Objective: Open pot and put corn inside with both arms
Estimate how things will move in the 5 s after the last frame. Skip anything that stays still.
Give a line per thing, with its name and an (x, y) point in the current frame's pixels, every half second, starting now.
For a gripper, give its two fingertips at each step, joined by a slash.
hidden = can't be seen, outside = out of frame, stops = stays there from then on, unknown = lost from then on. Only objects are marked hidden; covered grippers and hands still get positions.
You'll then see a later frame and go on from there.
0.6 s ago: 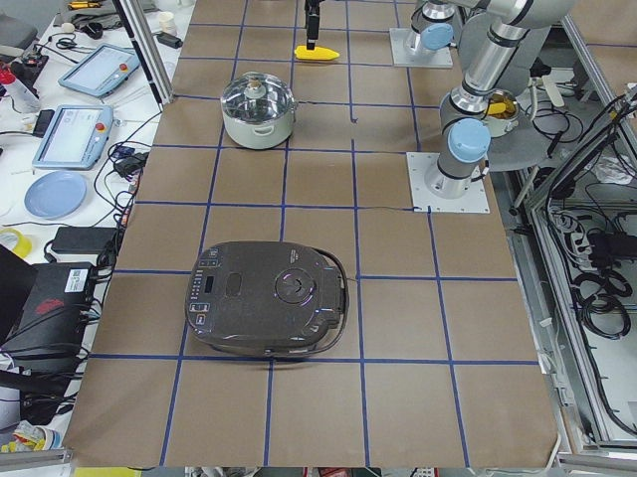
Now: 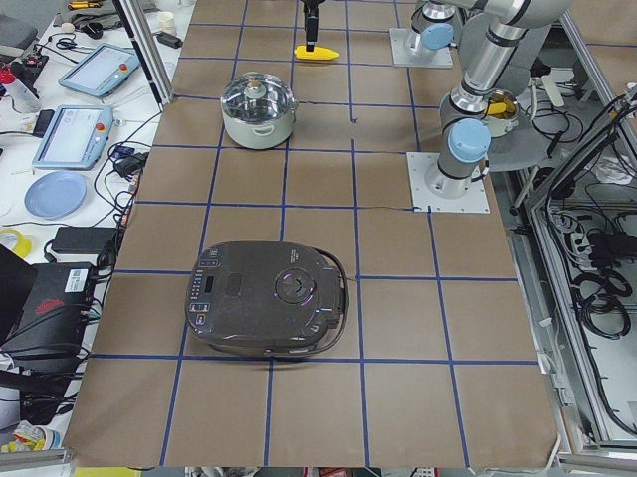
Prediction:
glass pot lid: (258, 95) (258, 95) (258, 95) (258, 94) (257, 91) (256, 89) (253, 110) (248, 150) (255, 173) (265, 193) (269, 202)
yellow corn cob: (317, 54) (317, 54) (317, 54) (317, 54) (317, 54) (317, 54) (315, 52) (311, 50) (292, 41) (270, 30) (260, 41)
left gripper: (310, 52)/(310, 47) (287, 65)/(287, 59) (265, 78)/(265, 71) (252, 85)/(253, 78) (251, 85)/(252, 78) (250, 85)/(251, 78) (246, 106)/(247, 99) (240, 145)/(241, 138) (249, 168)/(250, 161) (260, 189)/(261, 181) (265, 176)/(266, 168)
right gripper: outside outside outside outside outside (311, 58)/(311, 50) (308, 57)/(308, 49) (304, 55)/(304, 48) (283, 45)/(283, 38) (259, 34)/(260, 27) (248, 45)/(249, 37)

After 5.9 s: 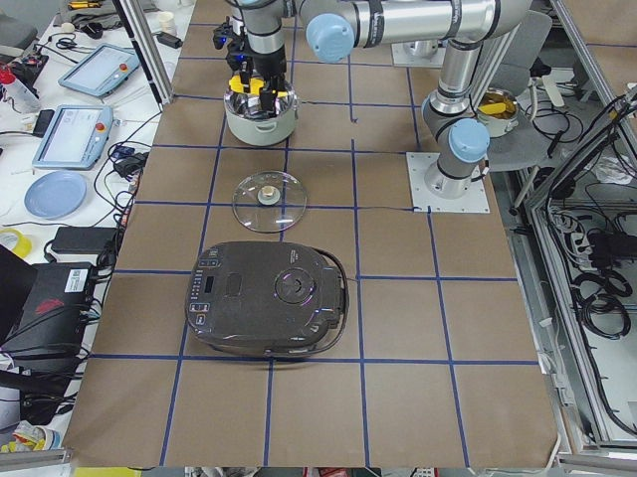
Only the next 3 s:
yellow corn cob: (258, 87) (258, 97) (258, 107) (258, 112) stops
left gripper: (266, 111)/(267, 102) (275, 95)/(276, 87) (284, 78)/(285, 71) (289, 69)/(289, 62) stops
right gripper: (246, 92)/(247, 84) (247, 70)/(248, 62) (249, 47)/(249, 40) (250, 34)/(250, 27) outside outside outside

